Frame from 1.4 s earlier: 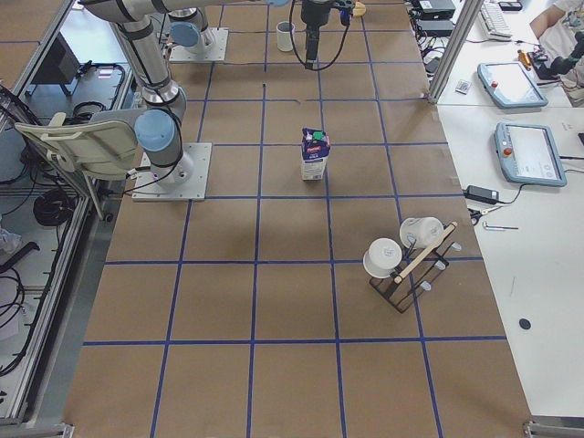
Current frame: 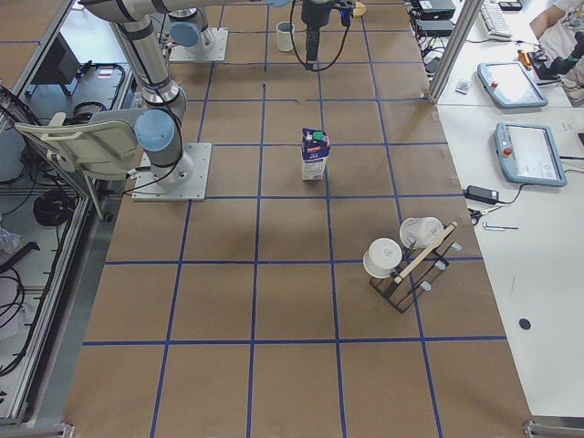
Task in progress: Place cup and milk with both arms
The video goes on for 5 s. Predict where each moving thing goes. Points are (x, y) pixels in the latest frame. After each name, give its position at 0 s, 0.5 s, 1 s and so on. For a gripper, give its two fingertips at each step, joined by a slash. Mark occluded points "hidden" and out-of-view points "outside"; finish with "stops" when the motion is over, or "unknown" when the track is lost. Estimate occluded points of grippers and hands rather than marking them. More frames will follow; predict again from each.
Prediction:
left gripper: outside outside outside outside outside outside outside (290, 28)/(290, 24) (300, 29)/(300, 26) (304, 48)/(304, 45) (305, 66)/(305, 62)
right gripper: (309, 69)/(310, 62) (309, 70)/(310, 63) (309, 71)/(310, 64) (312, 83)/(313, 76) (316, 100)/(317, 92) (321, 116)/(322, 108) (323, 129)/(324, 120) (326, 140)/(326, 130) (325, 146)/(324, 136) (321, 144)/(320, 136) (318, 142)/(318, 134)

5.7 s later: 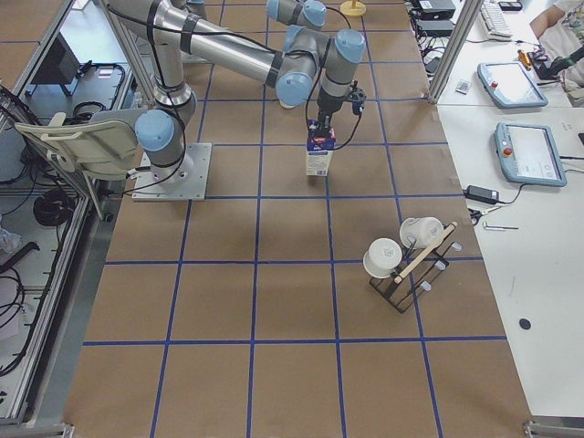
blue and white milk carton: (319, 149) (315, 132) (310, 114) (306, 106) (302, 101) stops
right gripper: (322, 134)/(322, 127) (317, 116)/(317, 109) (313, 98)/(313, 92) (308, 90)/(308, 84) (304, 85)/(304, 79) (301, 81)/(301, 76) (303, 83)/(303, 76) (305, 83)/(305, 75) (308, 80)/(308, 72) (311, 78)/(311, 70) (305, 79)/(305, 71)

